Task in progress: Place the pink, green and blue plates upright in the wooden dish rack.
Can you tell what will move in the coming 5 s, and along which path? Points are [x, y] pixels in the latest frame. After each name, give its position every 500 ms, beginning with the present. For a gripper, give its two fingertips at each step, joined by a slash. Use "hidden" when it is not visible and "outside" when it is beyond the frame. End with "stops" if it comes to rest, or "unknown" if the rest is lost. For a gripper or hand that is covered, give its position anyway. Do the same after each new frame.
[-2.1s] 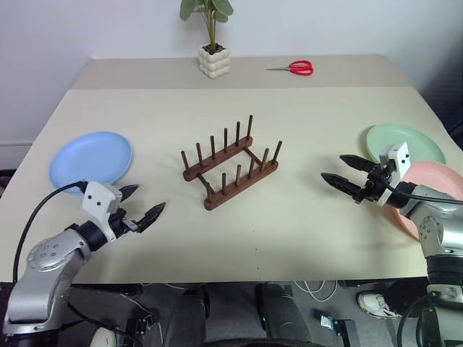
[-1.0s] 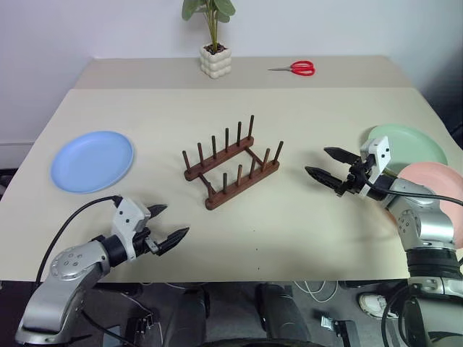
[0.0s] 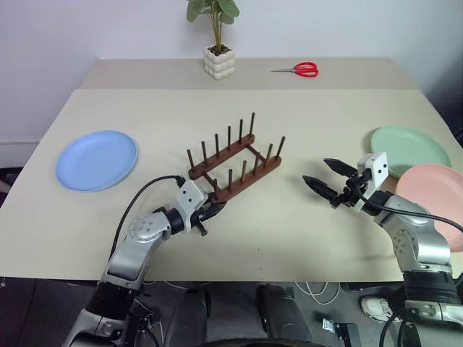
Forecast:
wooden dish rack: [236, 161] [269, 167] [287, 167] [287, 167] [287, 167] [287, 164] [287, 159] [286, 157] [288, 155] [288, 155] [292, 152]
left gripper: [219, 194]/[227, 202] [238, 192]/[245, 204] [247, 184]/[254, 198] [243, 184]/[249, 207] [231, 208]/[235, 218] [240, 192]/[245, 200] [236, 181]/[241, 189] [235, 179]/[241, 187] [240, 176]/[246, 184] [239, 187]/[244, 195] [251, 178]/[258, 185]
right gripper: [323, 160]/[302, 176] [348, 158]/[322, 172] [365, 160]/[337, 173] [360, 171]/[337, 182] [339, 204]/[336, 207] [314, 197]/[311, 200] [313, 184]/[310, 187] [311, 181]/[308, 183] [312, 181]/[309, 184] [312, 180]/[309, 182] [323, 182]/[320, 185]

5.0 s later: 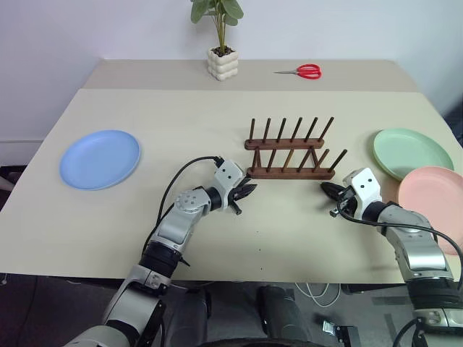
pink plate: [438, 207] [438, 207] [438, 207] [438, 207] [425, 192] [425, 188] [410, 149] [408, 55] [347, 71] [339, 87] [340, 107]
left gripper: [251, 178]/[258, 185] [250, 176]/[256, 182] [245, 192]/[250, 201] [280, 214]/[283, 225] [281, 214]/[284, 225] [284, 211]/[287, 221] [281, 207]/[284, 217] [273, 195]/[277, 205] [259, 186]/[264, 195] [253, 186]/[259, 195] [252, 187]/[257, 196]
right gripper: [323, 182]/[320, 185] [325, 181]/[322, 184] [389, 151]/[361, 173] [412, 217]/[379, 233] [401, 220]/[397, 223] [399, 206]/[396, 210] [389, 174]/[384, 178] [394, 89]/[387, 94] [363, 80]/[356, 85] [359, 89]/[353, 92] [359, 99]/[353, 101]

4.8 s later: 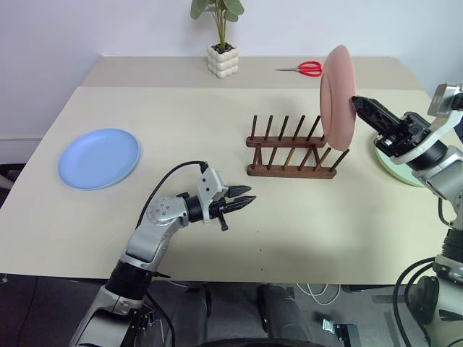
pink plate: [338, 98] [343, 122] [340, 126] stops
green plate: [413, 156] [413, 156] [413, 156] [413, 156] [413, 156] [411, 154] [419, 153] [438, 33] [332, 67] [314, 92] [315, 98]
right gripper: [357, 96]/[351, 98] [362, 103]/[356, 104] [414, 75]/[386, 80] [445, 91]/[404, 101] [416, 144]/[385, 158] [394, 158]/[373, 169] [391, 159]/[382, 164] [405, 47]/[392, 53] [332, 76]/[323, 79] [324, 85]/[317, 86] [325, 83]/[319, 84]

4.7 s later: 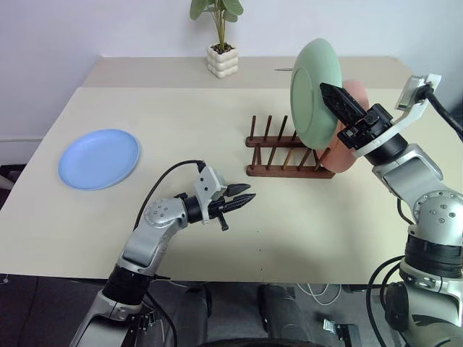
green plate: [316, 94] [314, 101] [313, 107] [307, 122] [304, 125] stops
blue plate: [97, 160] [97, 160] [97, 160] [97, 160] [97, 160] [97, 160] [97, 160] [98, 160] [128, 110] [167, 76] [198, 73]
left gripper: [251, 186]/[256, 194] [250, 180]/[255, 188] [249, 174]/[255, 182] [248, 171]/[255, 180] [232, 161]/[243, 171] [132, 146]/[158, 155] [19, 157]/[57, 159] [39, 169]/[59, 169] [74, 113]/[83, 110] [108, 68]/[117, 65] [140, 59]/[148, 57]
right gripper: [326, 83]/[320, 84] [324, 83]/[319, 84] [323, 84]/[317, 84] [322, 84]/[312, 84] [315, 73]/[293, 90] [280, 74]/[257, 120] [243, 114]/[230, 161] [242, 121]/[229, 165] [243, 114]/[230, 159] [237, 113]/[227, 150] [226, 121]/[223, 142]

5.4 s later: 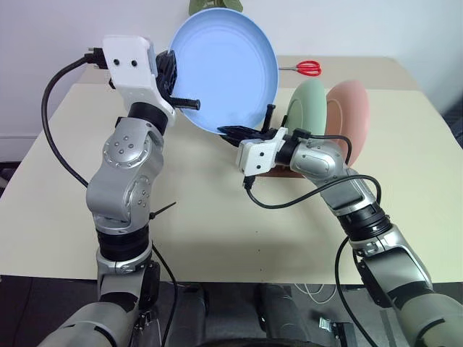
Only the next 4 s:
blue plate: [223, 71] [224, 67] [238, 65] [253, 80] [265, 93] [263, 110] [263, 123] stops
left gripper: [166, 52]/[174, 50] [49, 16]/[98, 0] [90, 78]/[134, 74] [160, 130]/[192, 142] [203, 162]/[230, 183] [204, 162]/[230, 184] [204, 162]/[230, 183] [204, 162]/[229, 182] [201, 163]/[226, 180]
right gripper: [217, 128]/[220, 135] [216, 122]/[218, 129] [233, 94]/[228, 97] [255, 83]/[249, 85] [270, 79]/[264, 79] [272, 79]/[263, 77] [284, 62]/[265, 67] [328, 71]/[300, 87] [394, 156]/[367, 169]

